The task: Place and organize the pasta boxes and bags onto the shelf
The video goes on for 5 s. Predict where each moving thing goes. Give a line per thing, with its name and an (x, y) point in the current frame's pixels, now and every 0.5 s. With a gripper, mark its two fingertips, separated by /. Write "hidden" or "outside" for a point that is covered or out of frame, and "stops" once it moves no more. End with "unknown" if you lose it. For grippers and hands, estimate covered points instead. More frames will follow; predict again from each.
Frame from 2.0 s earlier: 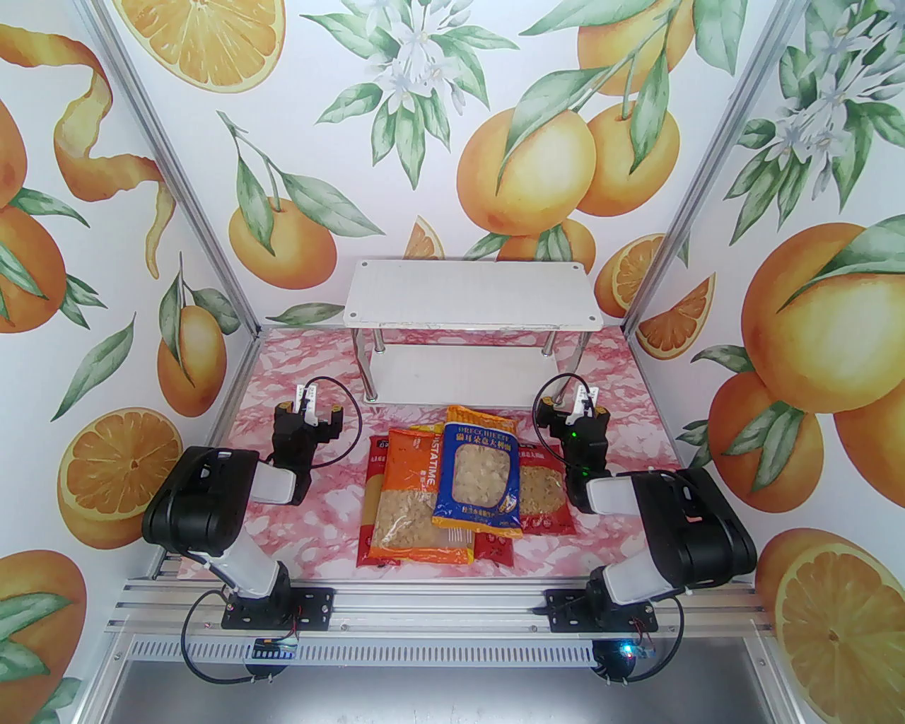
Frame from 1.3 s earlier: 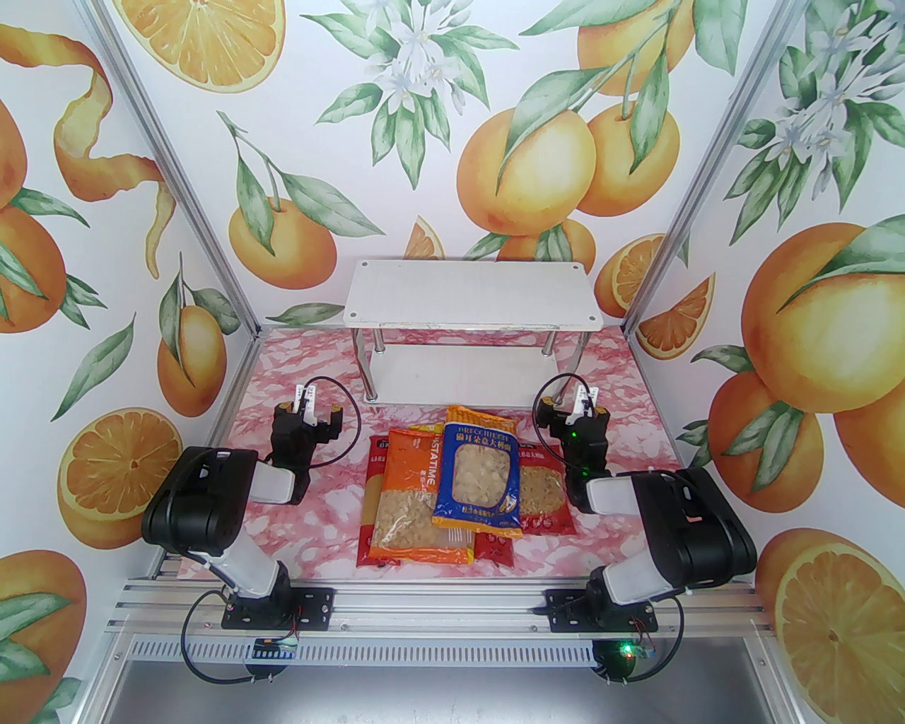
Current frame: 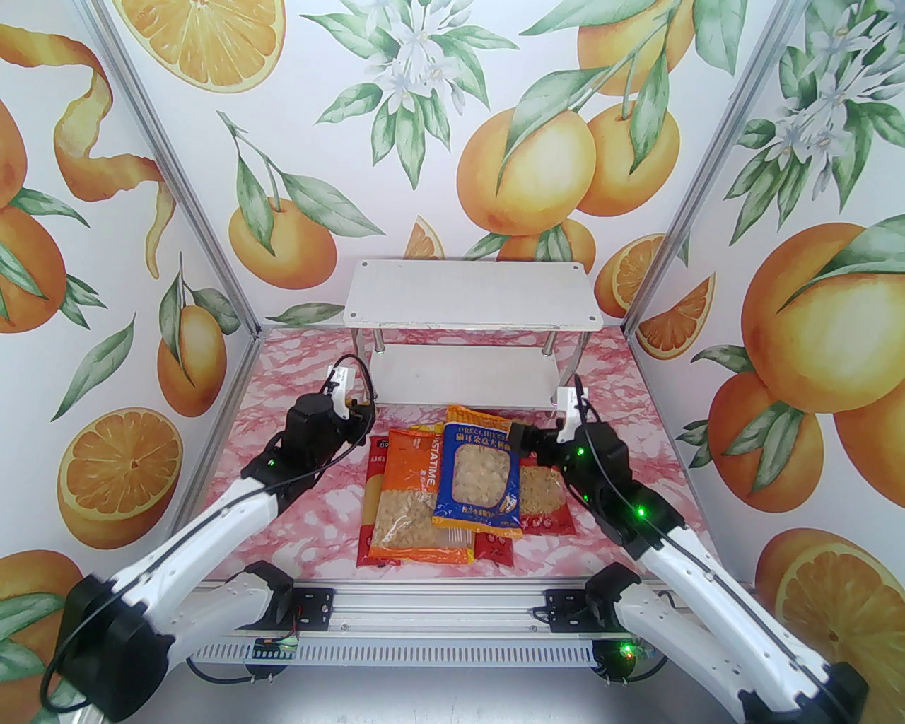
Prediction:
blue pasta bag: (478, 472) (478, 472) (478, 472) (479, 471) (494, 456) (509, 440) (542, 415) (566, 361) (555, 291) (553, 278) (549, 277)
left gripper: (339, 402)/(373, 410) (353, 431)/(379, 437) (356, 433)/(382, 438) (359, 431)/(383, 437) (360, 427)/(384, 432) (362, 422)/(386, 428) (365, 414)/(389, 420) (367, 408)/(391, 413) (364, 403)/(388, 408) stops
right gripper: (511, 431)/(552, 427) (470, 472)/(499, 460) (458, 468)/(491, 458) (462, 468)/(482, 461) (485, 457)/(502, 450) (508, 447)/(522, 440) (547, 428)/(559, 421) (569, 373)/(581, 366) (558, 295)/(569, 288) (553, 282)/(564, 275) (546, 280)/(558, 273)

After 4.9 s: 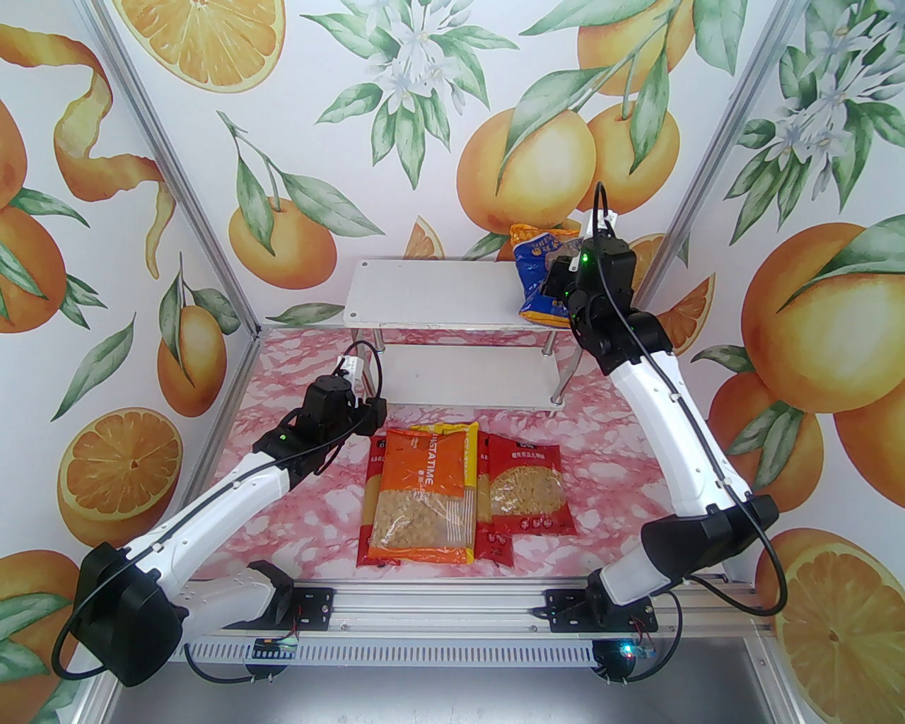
left gripper: (362, 402)/(386, 407) (363, 403)/(387, 409) (363, 404)/(387, 410) (358, 402)/(382, 407) (354, 400)/(378, 406) (352, 401)/(376, 407) (352, 402)/(376, 407) (352, 403)/(376, 408) (359, 413)/(384, 419) (387, 448)/(412, 458) (415, 489)/(438, 503)
right gripper: (547, 279)/(559, 271) (538, 282)/(557, 274) (523, 272)/(562, 267) (532, 274)/(570, 269) (545, 295)/(570, 289) (535, 296)/(557, 289) (520, 285)/(550, 279) (507, 280)/(546, 273) (525, 277)/(565, 270) (541, 326)/(577, 316) (506, 425)/(542, 416)

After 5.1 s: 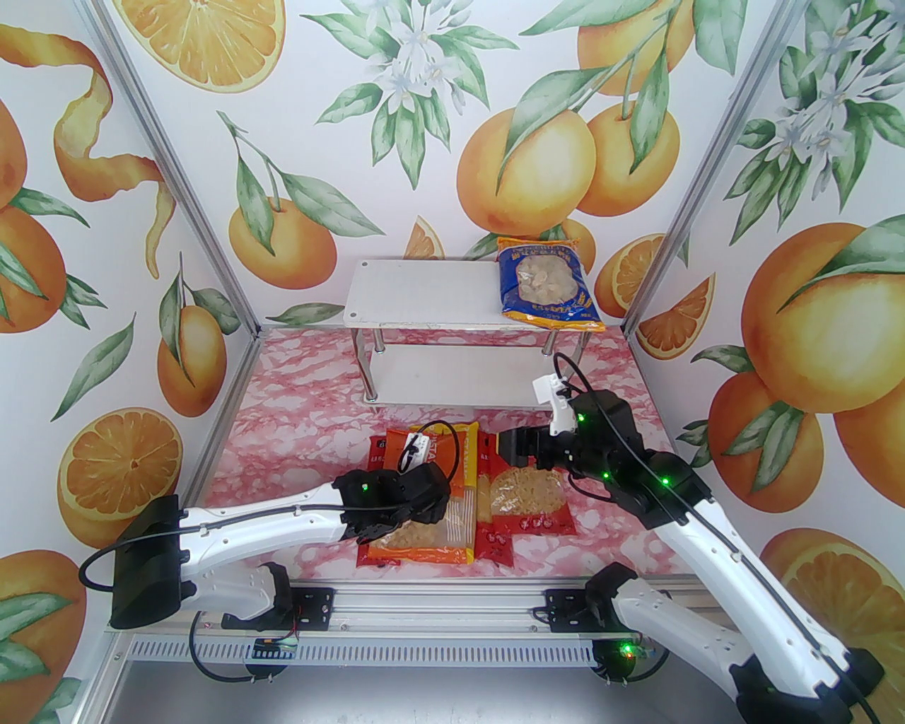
orange pasta bag: (424, 495) (424, 495) (423, 490) (423, 487) (413, 458) (406, 410) (423, 317) (439, 275) (449, 269) (453, 273) (457, 275)
left gripper: (421, 498)/(444, 512) (421, 489)/(449, 505) (421, 484)/(440, 498) (420, 481)/(434, 494) (404, 448)/(416, 459) (390, 395)/(402, 403) (408, 300)/(419, 308) (430, 258)/(441, 265) (438, 250)/(450, 257) (439, 252)/(452, 260) (437, 255)/(462, 264)
right gripper: (499, 445)/(534, 437) (493, 447)/(529, 438) (488, 445)/(523, 437) (486, 444)/(522, 437) (486, 456)/(518, 447) (482, 470)/(511, 458) (466, 477)/(496, 465) (459, 476)/(489, 465) (456, 475)/(486, 464) stops

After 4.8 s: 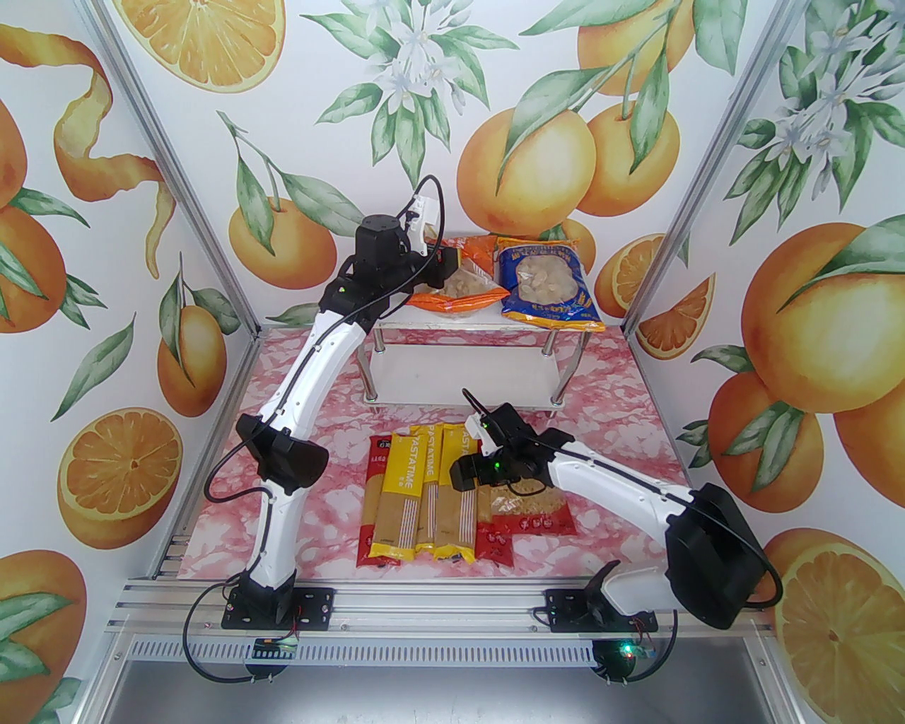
orange pasta bag: (457, 274) (457, 277) (458, 281) (460, 286) (461, 291) stops
left gripper: (440, 255)/(457, 263) (433, 255)/(470, 265) (424, 240)/(472, 250) (430, 233)/(470, 244) (451, 262)/(479, 277) (458, 273)/(488, 288) (437, 222)/(472, 242) (360, 347)/(398, 367) (342, 436)/(378, 446) (347, 442)/(379, 452) (346, 445)/(377, 455)
right gripper: (452, 474)/(482, 462) (452, 473)/(481, 462) (451, 472)/(480, 460) (450, 471)/(479, 460) (450, 471)/(479, 460) (450, 471)/(479, 460) (457, 468)/(486, 457) (504, 474)/(538, 464) (501, 477)/(542, 469) (516, 475)/(536, 469) (513, 469)/(527, 463)

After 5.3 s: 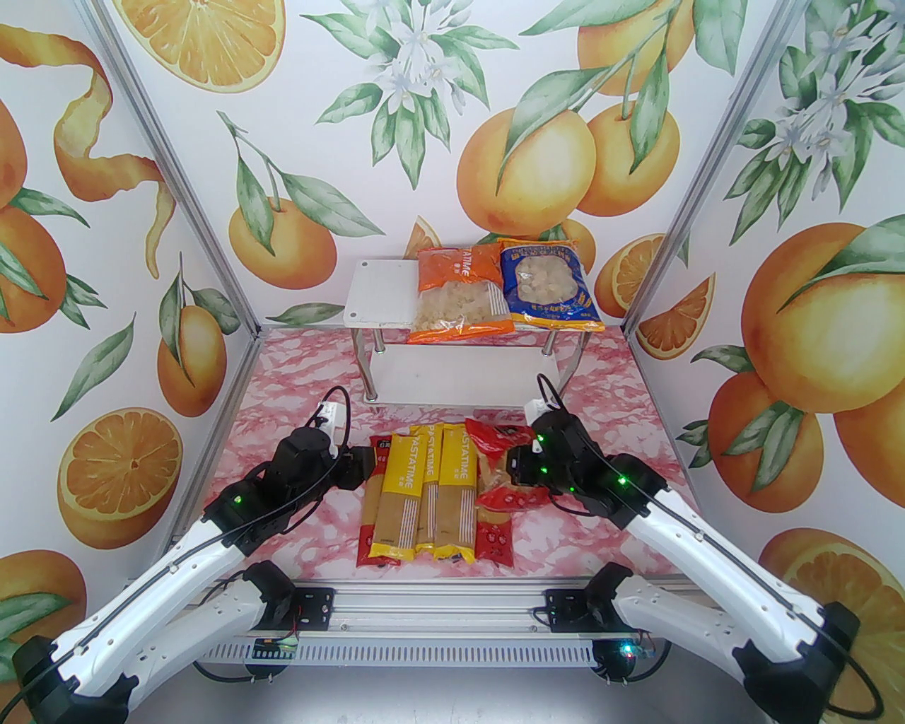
red bag of short pasta: (511, 465) (450, 473) (412, 478) (411, 480) (410, 480) (403, 478) (390, 472) (349, 434) (326, 336) (378, 265) (392, 270)
left gripper: (345, 447)/(375, 457) (343, 451)/(373, 461) (346, 456)/(377, 467) (360, 461)/(391, 474) (387, 470)/(414, 482) (391, 469)/(412, 479) (380, 461)/(393, 469) (333, 430)/(344, 436) (304, 341)/(317, 346) (363, 260)/(374, 265) (379, 259)/(390, 264)
right gripper: (508, 464)/(520, 458) (448, 473)/(461, 466) (407, 470)/(427, 462) (407, 454)/(438, 444) (452, 460)/(482, 449) (473, 462)/(502, 451) (478, 461)/(508, 450) (475, 461)/(505, 450) (467, 459)/(497, 448) (461, 457)/(491, 445) (457, 457)/(486, 445)

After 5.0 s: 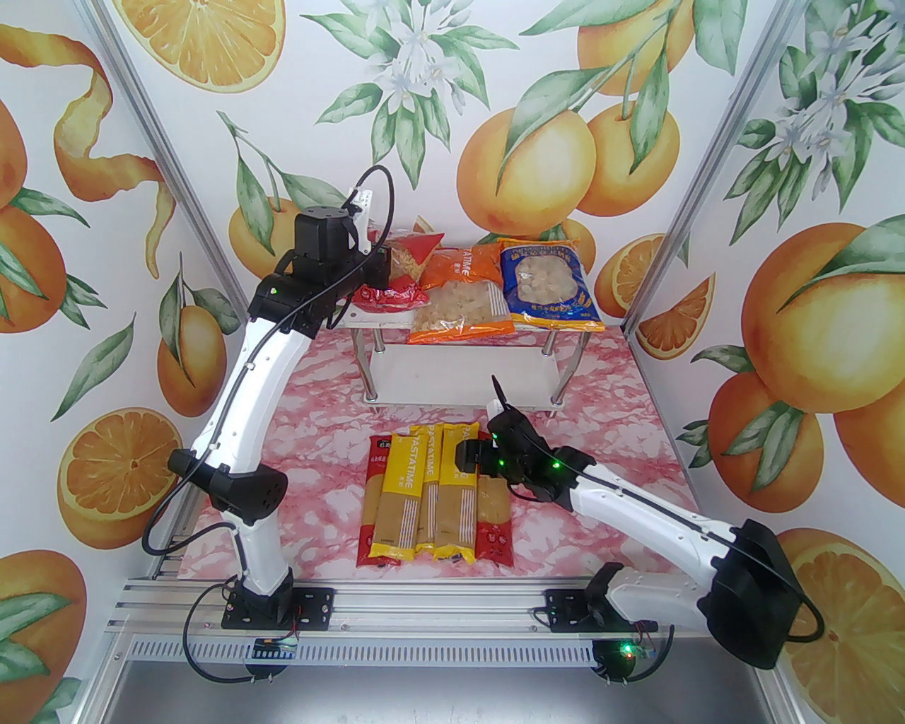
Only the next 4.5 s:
left gripper: (379, 259)/(390, 264) (378, 264)/(398, 271) (371, 273)/(410, 281) (370, 259)/(420, 267) (381, 222)/(425, 230) (407, 250)/(434, 263) (399, 252)/(424, 263) (412, 260)/(440, 269) (389, 274)/(421, 283) (332, 287)/(371, 300)
right gripper: (457, 457)/(486, 445) (455, 457)/(484, 446) (453, 458)/(483, 447) (452, 458)/(482, 447) (452, 458)/(482, 447) (452, 457)/(482, 445) (452, 455)/(482, 444) (453, 455)/(483, 444) (460, 463)/(490, 452) (471, 476)/(500, 465)

